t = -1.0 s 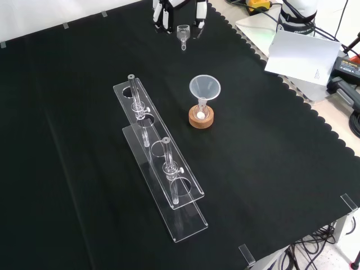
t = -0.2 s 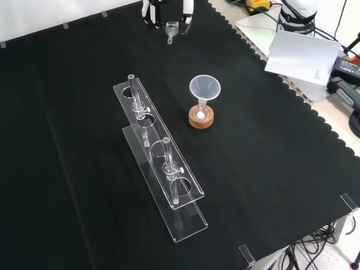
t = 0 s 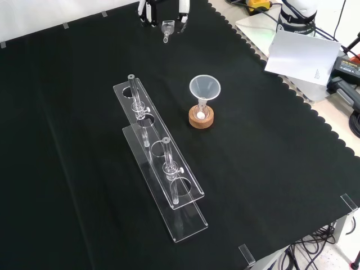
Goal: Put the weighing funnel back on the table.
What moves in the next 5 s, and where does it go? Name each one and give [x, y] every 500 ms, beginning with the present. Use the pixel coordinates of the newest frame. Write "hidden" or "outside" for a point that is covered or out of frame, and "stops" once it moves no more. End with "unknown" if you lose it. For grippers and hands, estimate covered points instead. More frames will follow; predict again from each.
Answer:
clear glass weighing funnel: [168, 29] [161, 32] [150, 40] [140, 62] [135, 73] [131, 81] [129, 87] [127, 89] [126, 91] [124, 93] [123, 93]
robot's hand: [166, 27] [162, 32] [147, 35] [141, 65] [136, 71] [131, 79] [129, 84] [127, 87] [126, 90] [121, 93] [118, 94]

